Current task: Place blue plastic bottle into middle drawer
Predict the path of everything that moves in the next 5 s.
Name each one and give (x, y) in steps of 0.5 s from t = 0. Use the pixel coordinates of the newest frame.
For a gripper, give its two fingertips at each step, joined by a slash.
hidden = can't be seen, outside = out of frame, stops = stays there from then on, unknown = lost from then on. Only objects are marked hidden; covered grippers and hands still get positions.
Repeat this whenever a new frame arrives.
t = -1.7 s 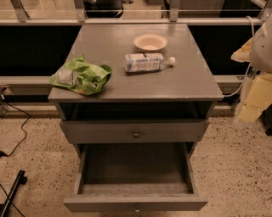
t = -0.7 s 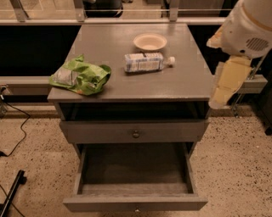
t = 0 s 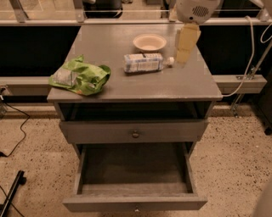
clear plastic bottle with blue and white label: (148, 62) (148, 62) (148, 62) (148, 62) (148, 63) (148, 64) (148, 65) (148, 65) (147, 66) (144, 67) (143, 65)
robot gripper: (179, 67)/(177, 50) (166, 68)/(164, 51) (156, 71)/(154, 54) (153, 76)/(150, 58) (149, 79)/(146, 61) (145, 80)/(142, 64) (142, 81)/(137, 67) (142, 81)/(137, 67) (139, 80)/(134, 67) (135, 78)/(130, 65) (135, 74)/(129, 60)

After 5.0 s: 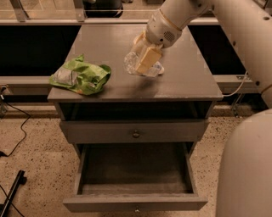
clear plastic bottle with blue and white label: (143, 65) (160, 74) (179, 82) (178, 102) (177, 111) (176, 121) (172, 144) (174, 150) (167, 152) (160, 157) (156, 163)
robot gripper: (135, 74)/(129, 60) (146, 78)/(142, 64) (164, 84)/(161, 69) (165, 103)/(162, 88) (164, 111)/(161, 96) (163, 123)/(160, 107) (161, 150)/(160, 133) (163, 154)/(162, 139) (157, 157)/(156, 142) (150, 161)/(150, 148) (147, 168)/(146, 156)

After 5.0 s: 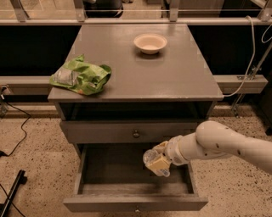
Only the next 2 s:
clear plastic bottle with blue and white label: (156, 163) (157, 170) (157, 176) stops
robot gripper: (147, 168)/(146, 156) (147, 173)/(146, 161) (147, 178)/(146, 167) stops

